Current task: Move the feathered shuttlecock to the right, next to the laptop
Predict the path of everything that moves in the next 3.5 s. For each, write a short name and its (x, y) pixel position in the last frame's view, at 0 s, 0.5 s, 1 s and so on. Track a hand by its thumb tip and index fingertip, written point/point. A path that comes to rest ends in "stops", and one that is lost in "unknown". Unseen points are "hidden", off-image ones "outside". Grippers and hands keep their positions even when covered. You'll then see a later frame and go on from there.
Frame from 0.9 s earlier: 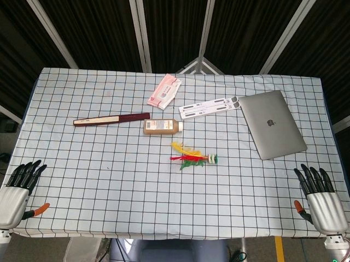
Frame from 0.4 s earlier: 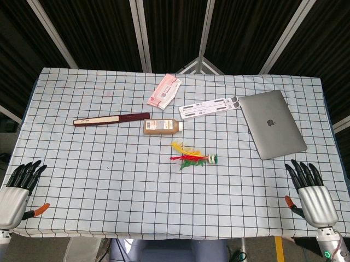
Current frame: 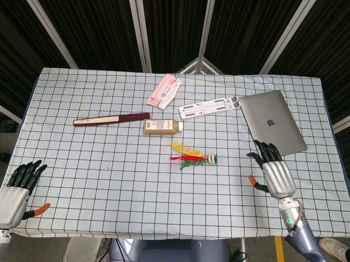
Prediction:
colorful feathered shuttlecock: (194, 157) (194, 157) (194, 157) (194, 157) (194, 157) (196, 154) (214, 148) (232, 146)
right robot hand: (250, 176)/(247, 155) (201, 171)/(199, 159) (185, 167)/(183, 159) (177, 163)/(177, 157) (175, 159)/(175, 157) (184, 150)/(184, 149) (216, 141)/(216, 138) (244, 142)/(248, 123)

